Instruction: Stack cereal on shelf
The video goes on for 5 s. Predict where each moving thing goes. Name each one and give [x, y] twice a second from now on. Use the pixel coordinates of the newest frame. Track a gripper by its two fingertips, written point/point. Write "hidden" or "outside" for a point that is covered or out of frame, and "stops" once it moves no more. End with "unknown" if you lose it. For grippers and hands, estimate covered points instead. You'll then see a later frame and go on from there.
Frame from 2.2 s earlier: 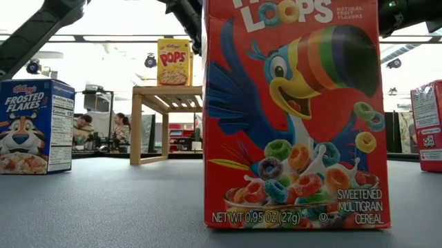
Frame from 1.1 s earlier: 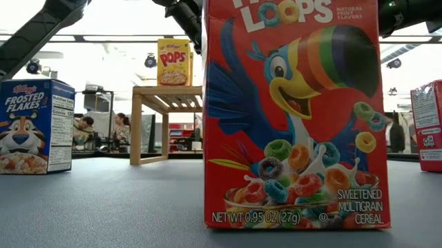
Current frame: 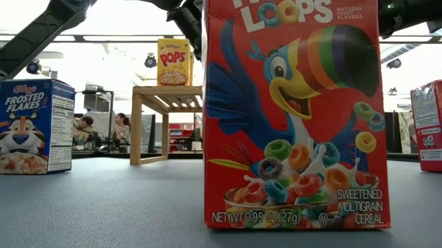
robot's left gripper: [218, 70]/[219, 68] [212, 60]/[212, 58] [206, 17]/[205, 10] outside outside outside outside [155, 19]/[149, 8] [160, 25]/[154, 14] [161, 39]/[155, 29] [162, 33]/[156, 21]
robot's right gripper: [297, 35]/[295, 55] [297, 38]/[296, 58] [298, 41]/[296, 60] [298, 42]/[297, 61] [302, 44]/[299, 64] [331, 2]/[306, 39] outside/[306, 24] outside/[316, 33] outside/[336, 13] outside outside

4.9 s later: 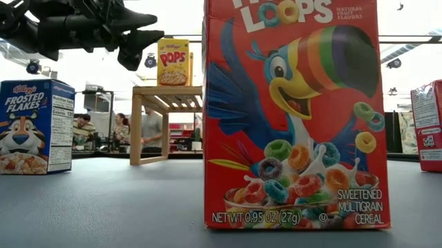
robot's left gripper: [162, 33]/[156, 21] [161, 32]/[155, 20] [159, 34]/[151, 22] [158, 31]/[149, 18] [158, 30]/[149, 18] [158, 31]/[149, 18] [156, 29]/[147, 16] [156, 34]/[147, 21] stops

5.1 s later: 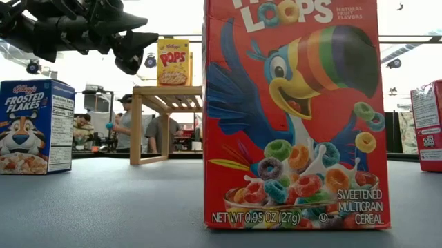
robot's left gripper: [156, 36]/[147, 24] [156, 36]/[147, 24] [156, 37]/[147, 24] [157, 37]/[148, 25] [164, 44]/[157, 32] [164, 44]/[158, 34] [167, 35]/[161, 25] [166, 37]/[161, 29] [167, 44]/[162, 37] [167, 51]/[164, 44] [167, 54]/[164, 47]
robot's right gripper: outside outside outside outside outside [261, 3]/[263, 6] [244, 39]/[245, 41] [241, 60]/[241, 61] [235, 67]/[235, 68] [235, 70]/[236, 73] [247, 48]/[247, 52]

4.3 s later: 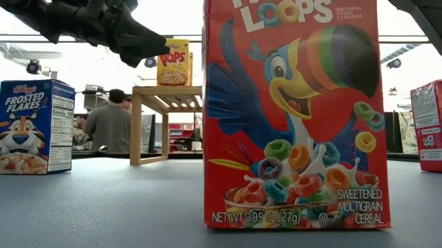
blue Frosted Flakes cereal box: [35, 127] [35, 127] [35, 127] [35, 127] [35, 127] [35, 127] [37, 123] [55, 95] [92, 74] [123, 104] [152, 155]
robot's left gripper: [167, 50]/[164, 43] [167, 53]/[163, 46] [167, 53]/[164, 45] [141, 52]/[136, 45] [92, 64]/[75, 44] [46, 89]/[21, 77] [29, 112]/[6, 106] [35, 97]/[20, 91] [86, 33]/[75, 24] [123, 1]/outside [125, 15]/[115, 6]
robot's right gripper: [234, 72]/[235, 74] [238, 58]/[239, 61] [263, 20]/[259, 30] [281, 16]/[274, 28] [301, 9]/[290, 24] [293, 3]/[283, 18] [283, 13]/[276, 27] [283, 13]/[276, 27] [291, 17]/[281, 31] [291, 24]/[284, 37] [290, 23]/[283, 36]

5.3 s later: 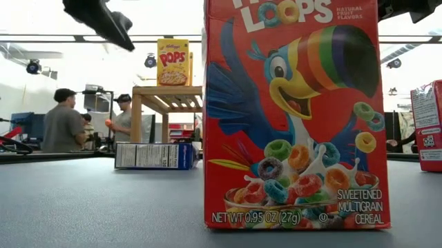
blue Frosted Flakes cereal box: [155, 156] [155, 156] [154, 156] [153, 156] [159, 131] [164, 106] [181, 54] [182, 41] [192, 37] [197, 38] [198, 38]
robot's left gripper: [131, 49]/[122, 43] [156, 110]/[143, 111] [160, 136]/[149, 143] [155, 152]/[144, 157] [154, 150]/[145, 152] [162, 107]/[158, 110] [167, 53]/[178, 58] [170, 37]/[188, 41] [179, 30]/[199, 35] [188, 27]/[209, 39] [188, 27]/[209, 37]
robot's right gripper: [291, 24]/[283, 37] [290, 24]/[283, 36] [292, 29]/[284, 41] [292, 30]/[285, 42] [292, 30]/[285, 42] [286, 35]/[284, 44] [275, 7]/[277, 18] [250, 8]/[257, 22] [243, 9]/[250, 26] [221, 1]/[235, 24] [218, 8]/[233, 34]

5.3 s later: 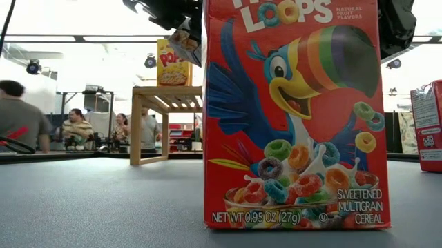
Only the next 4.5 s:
blue Frosted Flakes cereal box: [199, 37] [199, 37] [200, 37] [203, 37] [209, 37] [213, 37] hidden hidden hidden hidden
robot's left gripper: [190, 27]/[211, 36] [190, 28]/[212, 36] [191, 28]/[213, 37] [192, 28]/[216, 38] [189, 23]/[217, 35] [183, 15]/[210, 26] [163, 9]/[179, 6] outside outside outside
robot's right gripper: [217, 11]/[230, 38] [217, 14]/[227, 36] [219, 17]/[225, 33] [219, 18]/[226, 32] [220, 16]/[227, 29] [224, 11]/[232, 22] outside outside/[254, 6] [250, 20]/[248, 27] [234, 38]/[232, 44]

